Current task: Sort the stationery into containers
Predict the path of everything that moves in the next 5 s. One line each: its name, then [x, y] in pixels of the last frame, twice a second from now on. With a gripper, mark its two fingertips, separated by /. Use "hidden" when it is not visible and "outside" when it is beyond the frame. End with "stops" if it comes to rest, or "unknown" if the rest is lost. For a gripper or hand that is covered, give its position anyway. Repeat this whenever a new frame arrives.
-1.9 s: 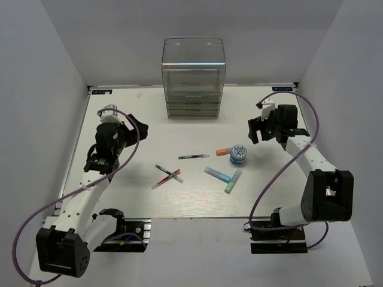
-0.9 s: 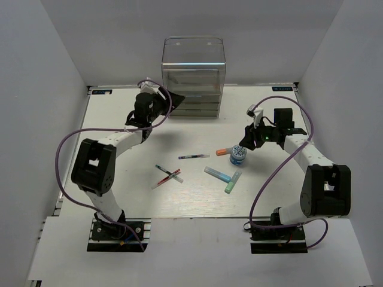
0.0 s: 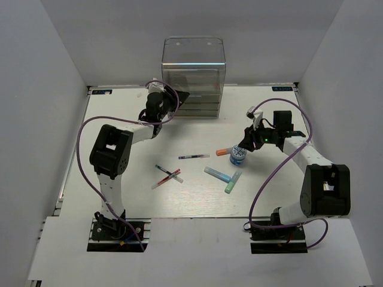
clear plastic drawer organizer: [193, 77] [194, 76] [194, 74] [194, 74] [194, 74] [194, 73] [194, 73] [194, 72] [194, 69] stops
robot's left gripper: [185, 97]/[189, 94] [189, 94]/[190, 93] [189, 93]/[189, 93] [186, 92]/[192, 88] [187, 93]/[192, 89] [190, 92]/[191, 91] [190, 92]/[191, 90] [189, 90]/[191, 88] [188, 85]/[191, 81] [187, 81]/[190, 78] [187, 79]/[190, 75]
robot's right gripper: [239, 145]/[244, 140] [239, 145]/[244, 140] [237, 152]/[241, 144] [236, 153]/[240, 144] [236, 154]/[241, 145] [236, 155]/[241, 146] [236, 155]/[241, 146] [236, 155]/[241, 146] [236, 157]/[241, 145] stops

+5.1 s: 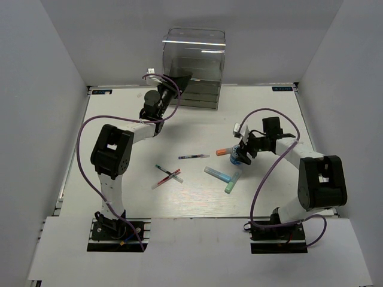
blue jar with patterned lid: [238, 155] [229, 139] [219, 121] [210, 102] [206, 88] [202, 73] [201, 69] [203, 72] [205, 75] stops
robot's left gripper: [187, 79]/[190, 75] [187, 79]/[190, 75] [187, 79]/[190, 75] [187, 76]/[190, 73] [187, 72]/[190, 69] [187, 71]/[190, 68] [187, 70]/[189, 66] [187, 69]/[189, 66] [187, 69]/[189, 66] [186, 78]/[188, 75] [188, 86]/[191, 84]
robot's right gripper: [235, 159]/[239, 145] [235, 149]/[238, 135] [218, 124]/[221, 109] [207, 109]/[211, 96] [197, 95]/[203, 83] [196, 76]/[203, 66] [197, 74]/[204, 63] [198, 74]/[205, 64] [197, 83]/[206, 68] [198, 98]/[202, 88] [211, 117]/[216, 108]

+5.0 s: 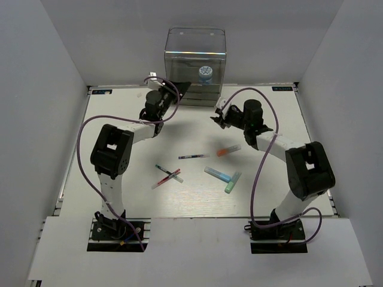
robot's left gripper: [188, 86]/[190, 83] [190, 97]/[194, 93] [189, 99]/[193, 94] [190, 98]/[192, 95] [190, 94]/[193, 90] [190, 94]/[193, 90] [191, 95]/[193, 92] [192, 95]/[192, 94] [187, 115]/[187, 115] [187, 105]/[192, 99] [190, 93]/[194, 87]
robot's right gripper: [211, 117]/[215, 107] [222, 123]/[227, 116] [224, 126]/[229, 119] [225, 129]/[231, 122] [226, 129]/[232, 122] [226, 131]/[232, 124] [226, 131]/[232, 123] [226, 131]/[232, 123] [224, 136]/[232, 125] stops

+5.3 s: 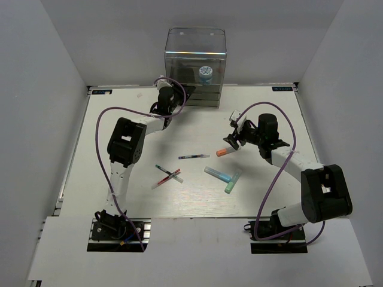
robot's left gripper: [191, 92]/[194, 88] [190, 98]/[193, 94] [190, 99]/[193, 94] [190, 96]/[194, 91] [191, 95]/[192, 94] [192, 94]/[192, 94] [190, 102]/[190, 101] [189, 101]/[192, 95] [190, 94]/[193, 87] [191, 97]/[194, 91] [193, 94]/[194, 92]

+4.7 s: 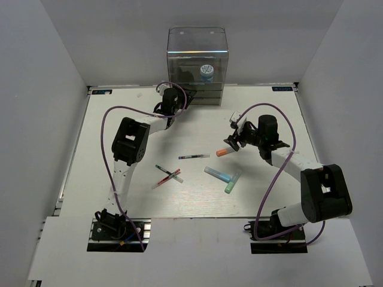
orange highlighter: [229, 150] [229, 150] [229, 150] [229, 150] [229, 150] [229, 150] [229, 150] [222, 137] [204, 102] [202, 100] [203, 104]
robot's left gripper: [192, 97]/[195, 91] [194, 92]/[194, 92] [192, 94]/[192, 94] [189, 101]/[189, 101] [186, 109]/[189, 105] [176, 111]/[186, 101] [156, 120]/[171, 113] [154, 129]/[167, 119] [158, 133]/[168, 119] [166, 137]/[176, 124] [196, 125]/[199, 126]
robot's right gripper: [224, 139]/[231, 127] [224, 139]/[231, 127] [224, 139]/[231, 127] [224, 140]/[231, 127] [222, 149]/[226, 132] [225, 154]/[222, 143] [228, 157]/[225, 147] [222, 140]/[221, 136] [200, 100]/[201, 96] [197, 99]/[200, 90] [214, 106]/[214, 106]

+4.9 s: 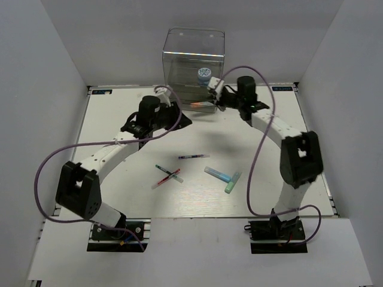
blue highlighter: [217, 175] [217, 175] [217, 175] [219, 173] [213, 161] [205, 149] hidden hidden hidden hidden hidden
robot's left gripper: [188, 123]/[192, 122] [216, 151]/[220, 159] [220, 169]/[220, 179] [219, 171]/[219, 174] [213, 165]/[214, 169] [200, 126]/[202, 130] [198, 100]/[200, 103] [196, 93]/[198, 96] [195, 94]/[197, 97] [192, 87]/[198, 99] [185, 80]/[197, 94]
robot's right gripper: [207, 100]/[207, 100] [231, 146]/[234, 135] [239, 149]/[243, 139] [241, 150]/[245, 139] [241, 154]/[245, 143] [241, 158]/[244, 147] [241, 162]/[244, 150] [241, 167]/[243, 155] [241, 168]/[243, 156] [240, 169]/[243, 156] [242, 182]/[240, 164]

